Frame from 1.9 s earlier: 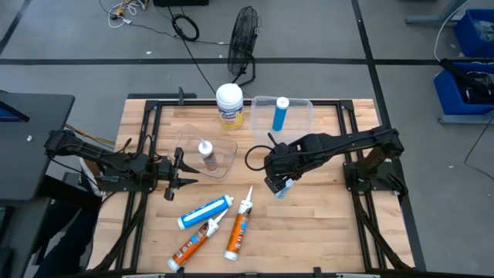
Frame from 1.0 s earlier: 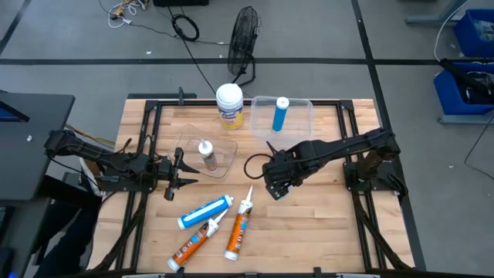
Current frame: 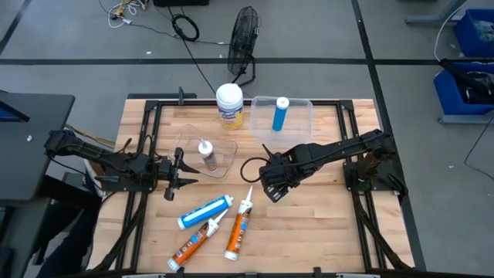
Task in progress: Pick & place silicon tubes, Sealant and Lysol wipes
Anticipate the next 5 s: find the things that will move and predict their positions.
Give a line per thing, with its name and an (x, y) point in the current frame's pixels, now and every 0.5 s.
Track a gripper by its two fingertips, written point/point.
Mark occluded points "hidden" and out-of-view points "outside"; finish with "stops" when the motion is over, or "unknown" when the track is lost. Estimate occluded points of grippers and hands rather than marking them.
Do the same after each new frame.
blue silicone tube with white cap: hidden hidden (269, 132) (278, 109) (286, 115) (295, 120) stops
robot's right gripper: (280, 187)/(289, 179) (281, 177)/(290, 169) (276, 136)/(286, 131) (282, 111)/(292, 107) (285, 116)/(295, 112) (295, 124)/(304, 119) (292, 123)/(301, 119) (291, 124)/(301, 120) (289, 126)/(301, 120) (289, 121)/(305, 114) (281, 116)/(296, 110)

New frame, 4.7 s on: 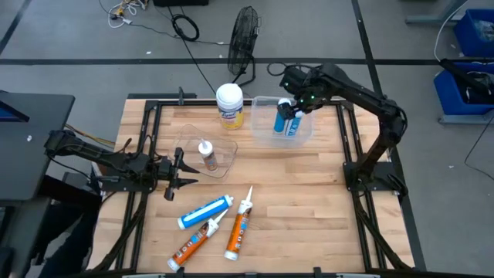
robot's left gripper: (200, 173)/(198, 181) (200, 173)/(198, 181) (200, 173)/(198, 181) (200, 173)/(198, 181) (200, 173)/(198, 181) (200, 173)/(198, 181) (198, 173)/(196, 180) (201, 170)/(200, 178) (215, 190)/(216, 198) (212, 208)/(215, 215) (208, 218)/(215, 229)
robot's right gripper: (289, 117)/(305, 111) (273, 125)/(286, 116) (255, 173)/(265, 159) (251, 203)/(258, 187) (258, 186)/(260, 180) (262, 171)/(262, 170) (255, 164)/(255, 164) (251, 168)/(251, 168) (264, 167)/(264, 167) stops

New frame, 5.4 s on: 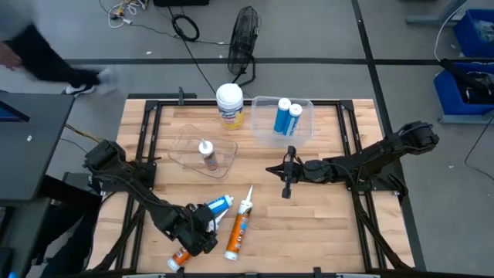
orange sealant tube with white nozzle: (194, 242) (194, 242) (199, 239) (205, 235) (212, 227) (218, 219) (222, 208) (227, 202) (234, 196) (239, 194) (241, 193)
blue silicone tube with white cap: (205, 212) (205, 212) (206, 211) (206, 211) (206, 210) (205, 209) (204, 207) (203, 202) (201, 196) stops
robot's left gripper: (208, 222)/(216, 235) (206, 223)/(214, 236) (208, 225)/(213, 235) (219, 220)/(224, 231) (227, 209)/(232, 220) (233, 199)/(239, 209) (232, 188)/(240, 198) (235, 184)/(244, 193) (242, 177)/(251, 186) (249, 176)/(258, 186) (251, 175)/(259, 186)
robot's right gripper: (266, 170)/(266, 170) (266, 170)/(266, 170) (266, 170)/(266, 170) (266, 169)/(266, 169) (266, 169)/(266, 169) (266, 165)/(266, 165) (263, 168)/(263, 167) (265, 186)/(264, 184) (263, 186)/(259, 172) (257, 186)/(254, 173) (255, 184)/(253, 177)

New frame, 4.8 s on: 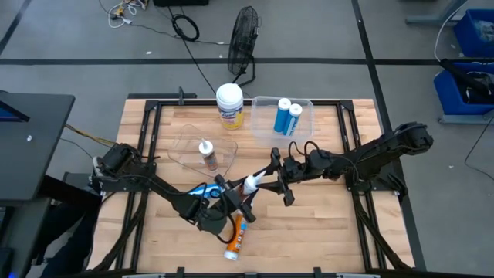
orange sealant tube with white nozzle: (241, 193) (242, 193) (244, 192) (246, 189) (245, 181) (241, 164) (238, 152) (234, 138) (226, 136) (224, 140) (223, 142)
robot's left gripper: (250, 175)/(258, 186) (251, 175)/(260, 186) (253, 176)/(263, 189) (250, 175)/(260, 189) (237, 184)/(249, 197) (227, 201)/(238, 216) (224, 207)/(235, 222) stops
robot's right gripper: (255, 186)/(253, 176) (255, 182)/(254, 180) (255, 183)/(254, 181) (254, 181)/(253, 178) (246, 172)/(246, 171) (244, 155)/(244, 155) (240, 142)/(240, 142) (236, 126)/(236, 126) (227, 125)/(227, 125) (222, 131)/(222, 131) (222, 132)/(222, 132)

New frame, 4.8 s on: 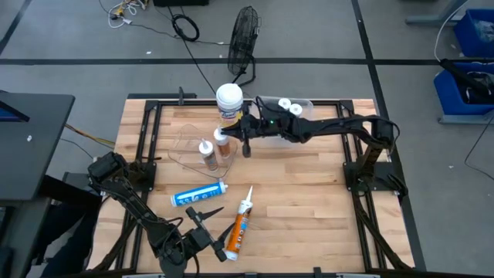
robot's left gripper: (224, 207)/(235, 222) (224, 207)/(235, 222) (224, 207)/(235, 222) (224, 207)/(235, 222) (234, 207)/(243, 223) (251, 215)/(256, 230) (239, 221)/(247, 233) (230, 221)/(243, 234) (233, 218)/(247, 229) (230, 221)/(245, 232) (229, 223)/(238, 230)
robot's right gripper: (222, 132)/(222, 132) (222, 133)/(222, 133) (222, 136)/(222, 132) (228, 133)/(228, 126) (248, 167)/(245, 160) (289, 212)/(286, 209) (305, 222)/(303, 219) (308, 228)/(306, 224) stops

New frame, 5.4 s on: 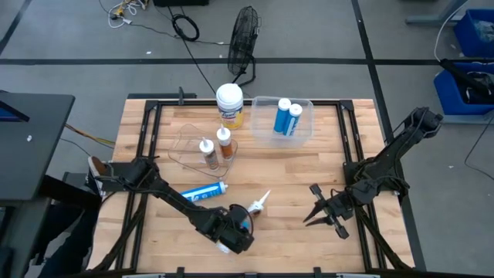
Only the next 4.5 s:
orange sealant tube with white nozzle: (242, 224) (253, 218) (258, 215) (265, 213) (273, 210) (276, 209) (279, 209) stops
robot's left gripper: (240, 222)/(247, 230) (254, 215)/(260, 224) (259, 211)/(265, 222) (263, 203)/(270, 214) (273, 204)/(280, 217) (280, 198)/(286, 211) (280, 198)/(287, 214) (271, 209)/(278, 226) (265, 198)/(274, 216) (275, 188)/(283, 207)
robot's right gripper: (305, 226)/(303, 223) (299, 215)/(298, 212) (296, 201)/(295, 192) (294, 209)/(290, 194) (283, 217)/(277, 201) (280, 218)/(273, 201) (280, 218)/(274, 204) (277, 219)/(271, 206) (277, 221)/(271, 209) (273, 219)/(268, 206)

